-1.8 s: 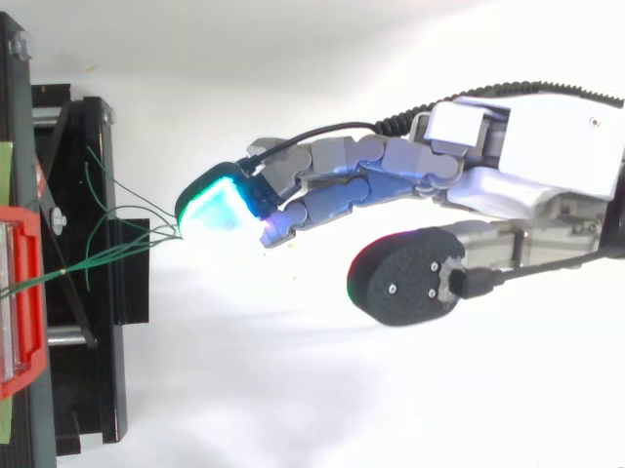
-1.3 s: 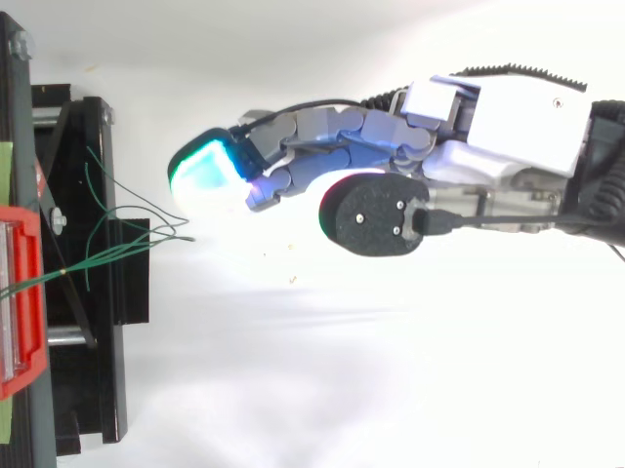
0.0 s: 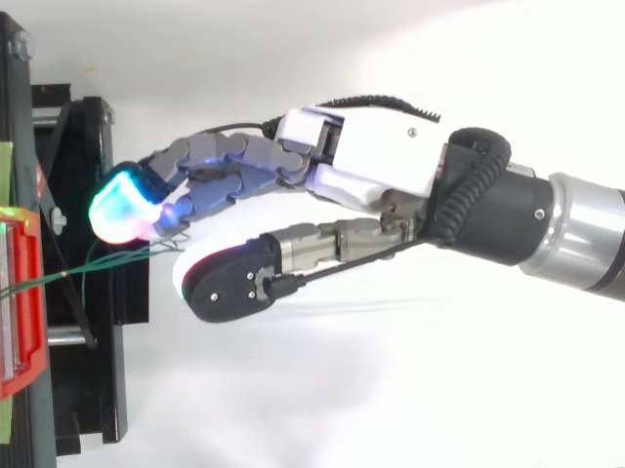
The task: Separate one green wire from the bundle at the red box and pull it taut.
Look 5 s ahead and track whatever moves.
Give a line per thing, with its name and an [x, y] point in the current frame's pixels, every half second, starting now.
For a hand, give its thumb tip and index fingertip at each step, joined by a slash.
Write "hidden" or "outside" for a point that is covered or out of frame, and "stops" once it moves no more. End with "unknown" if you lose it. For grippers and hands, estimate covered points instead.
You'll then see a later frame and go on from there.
green wire bundle: [103, 254] [113, 276] [116, 285] [116, 289] [120, 299] [120, 299] [120, 298] [126, 298] [125, 297] [124, 299] [122, 300]
five-fingered robot hand: [179, 284]/[103, 233] [164, 341]/[89, 282] [151, 364]/[81, 306] [143, 371]/[78, 316] [127, 390]/[69, 334] [125, 385]/[76, 335] [126, 372]/[92, 335] [131, 373]/[104, 346] [137, 366]/[111, 343] [136, 369]/[109, 346] [125, 381]/[96, 353]

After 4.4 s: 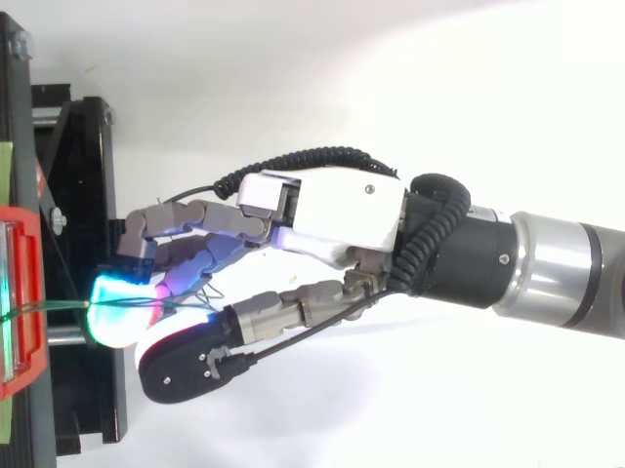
green wire bundle: [124, 299] [122, 300] [122, 294] [124, 288] [123, 287] [125, 286] [129, 280] stops
five-fingered robot hand: [138, 367]/[111, 344] [127, 378]/[99, 351] [124, 372]/[96, 344] [121, 364]/[95, 337] [117, 356]/[93, 332] [105, 339]/[90, 334] [92, 327]/[87, 334] [95, 333]/[89, 332] [106, 347]/[95, 332] [112, 354]/[100, 331] [98, 335]/[100, 331]

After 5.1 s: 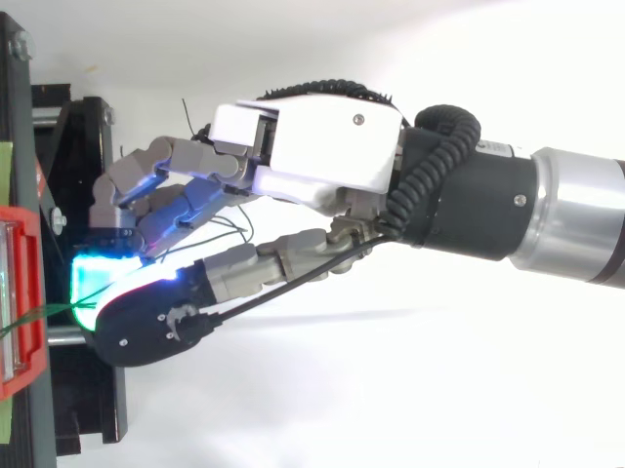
green wire bundle: [133, 281] [132, 285] [133, 288] [140, 290] [146, 282] [149, 271] [150, 261] [156, 260] stops
five-fingered robot hand: [95, 331]/[101, 331] [106, 339]/[105, 330] [119, 346]/[112, 329] [144, 355]/[130, 328] [153, 335]/[146, 317] [167, 320]/[155, 300] [161, 302]/[158, 286] [152, 269]/[166, 279] [149, 265]/[166, 280] [147, 261]/[167, 280] [145, 259]/[167, 281]

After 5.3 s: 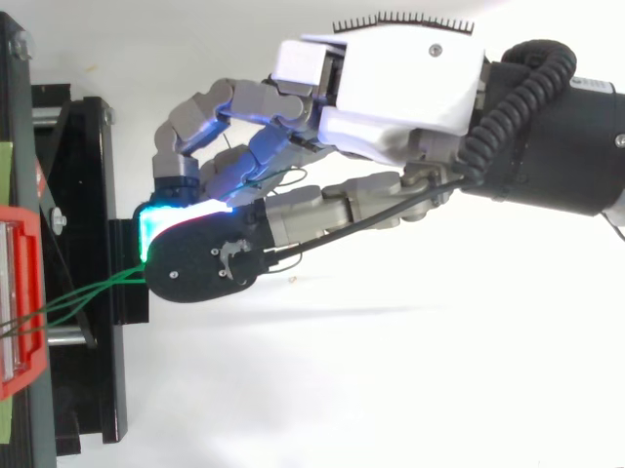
green wire bundle: [156, 264] [158, 262] [164, 256] [171, 248] [178, 241] [182, 293] [188, 326] [196, 335] [183, 389] [189, 376] [191, 378]
five-fingered robot hand: [145, 264]/[168, 283] [152, 269]/[177, 275] [173, 261]/[197, 261] [195, 251]/[219, 247] [218, 240]/[241, 232] [214, 304]/[234, 294] [220, 342]/[237, 332] [237, 352]/[250, 340] [234, 418]/[228, 427] [247, 389]/[240, 403] [247, 393]/[241, 403]

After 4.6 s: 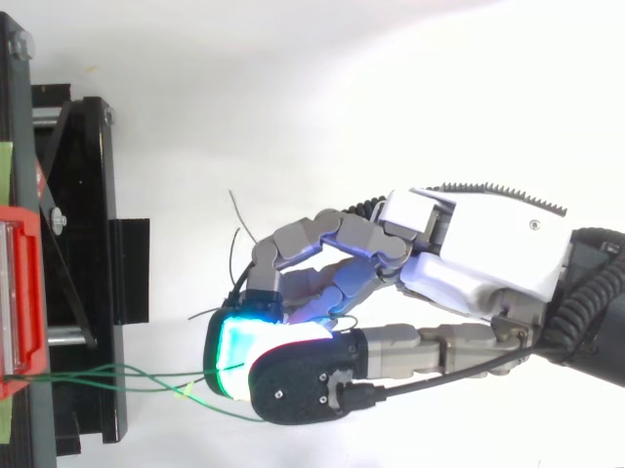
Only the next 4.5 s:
green wire bundle: [190, 373] [191, 379] [193, 385] [194, 389] stops
five-fingered robot hand: [249, 383]/[242, 399] [247, 396]/[241, 404] [244, 408]/[240, 410] [242, 418]/[239, 414] stops

